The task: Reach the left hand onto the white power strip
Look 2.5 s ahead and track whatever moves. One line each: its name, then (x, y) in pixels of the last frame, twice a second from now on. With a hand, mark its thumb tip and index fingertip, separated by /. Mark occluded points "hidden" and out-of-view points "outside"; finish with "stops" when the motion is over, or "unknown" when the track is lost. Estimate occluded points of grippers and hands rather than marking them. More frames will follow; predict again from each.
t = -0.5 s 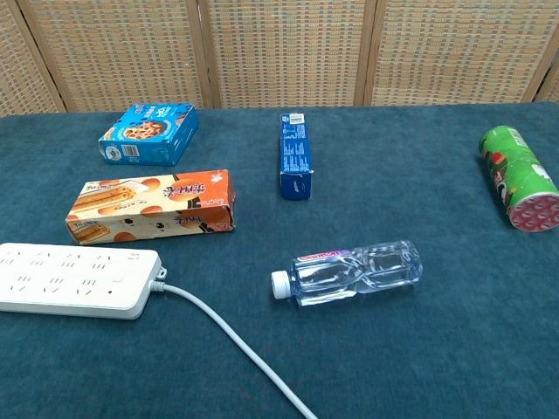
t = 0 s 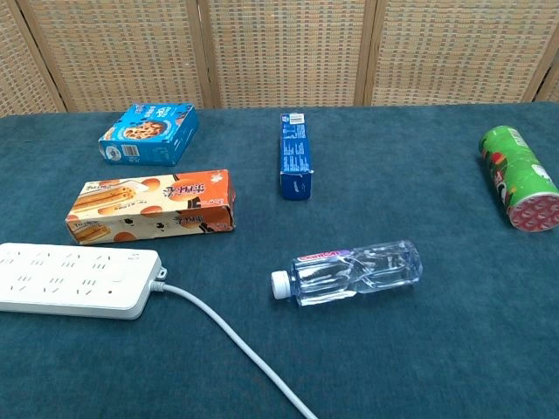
left robot hand: outside (0, 196)/(15, 187) (40, 251)/(89, 247) (61, 277)/(113, 276) (64, 277)/(114, 275) (62, 269)/(113, 265)

